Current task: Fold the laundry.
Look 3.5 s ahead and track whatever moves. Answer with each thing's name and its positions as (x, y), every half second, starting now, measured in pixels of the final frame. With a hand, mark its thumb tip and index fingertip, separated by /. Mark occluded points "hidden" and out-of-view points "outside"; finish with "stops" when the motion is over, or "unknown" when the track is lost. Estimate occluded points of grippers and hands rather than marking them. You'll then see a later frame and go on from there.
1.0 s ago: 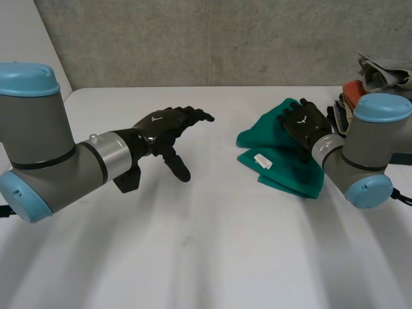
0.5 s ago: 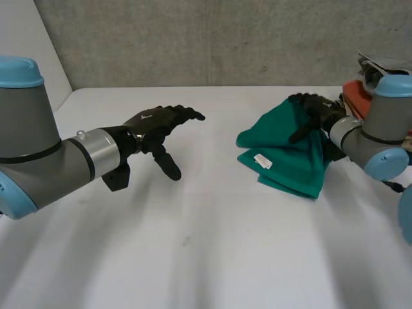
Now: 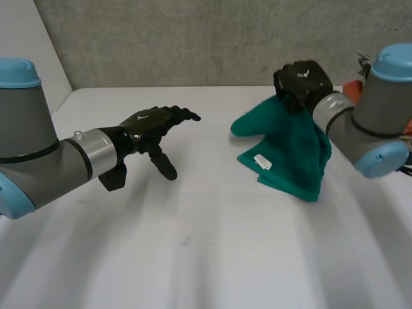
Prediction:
green towel: (288, 146) (287, 161) (287, 161) (287, 161) (287, 161) (287, 160) (294, 133) (331, 42)
right black-gloved robot hand: (290, 111)/(280, 98) (313, 163)/(283, 113) (351, 178)/(310, 138) (344, 183)/(302, 143) (337, 188)/(294, 148) (328, 186)/(289, 151) (324, 142)/(303, 121) (358, 42)/(341, 15)

